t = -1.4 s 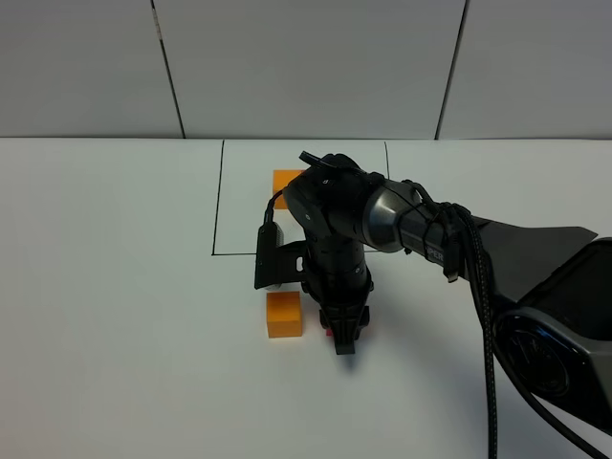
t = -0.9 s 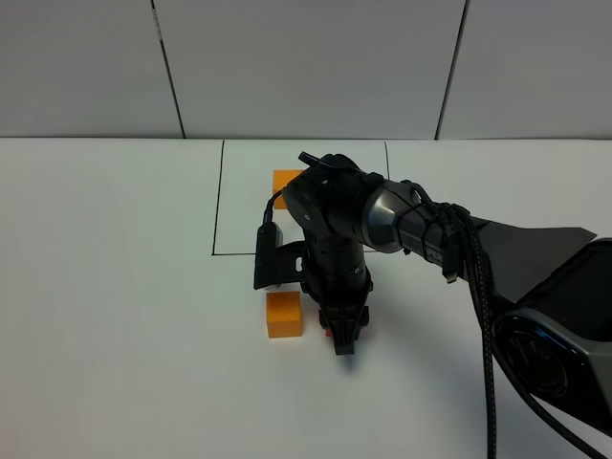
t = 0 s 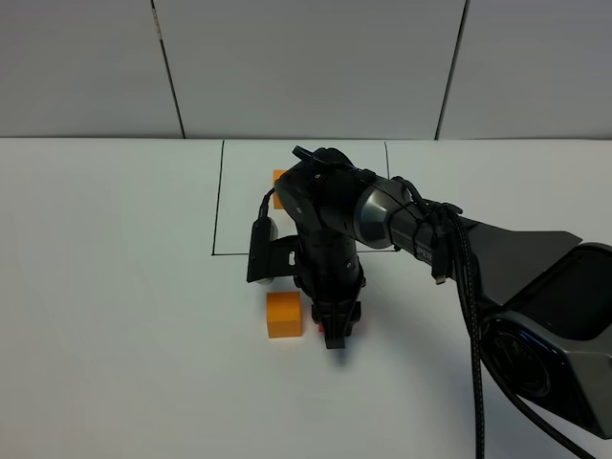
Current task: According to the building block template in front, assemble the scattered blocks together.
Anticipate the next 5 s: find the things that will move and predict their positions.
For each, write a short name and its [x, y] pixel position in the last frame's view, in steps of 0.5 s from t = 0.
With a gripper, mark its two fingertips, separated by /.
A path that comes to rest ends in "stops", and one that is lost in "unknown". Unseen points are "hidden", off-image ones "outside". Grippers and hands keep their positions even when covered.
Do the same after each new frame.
red block: [335, 309] [326, 311] [320, 314] stops
black gripper: [336, 344]/[334, 303] [327, 345]/[326, 304] [323, 348]/[322, 307] [321, 349]/[320, 308] [318, 352]/[318, 305] [313, 357]/[314, 301] [308, 361]/[310, 298] [350, 315]/[371, 262] [415, 245]/[463, 212] [480, 174]/[554, 162] outside

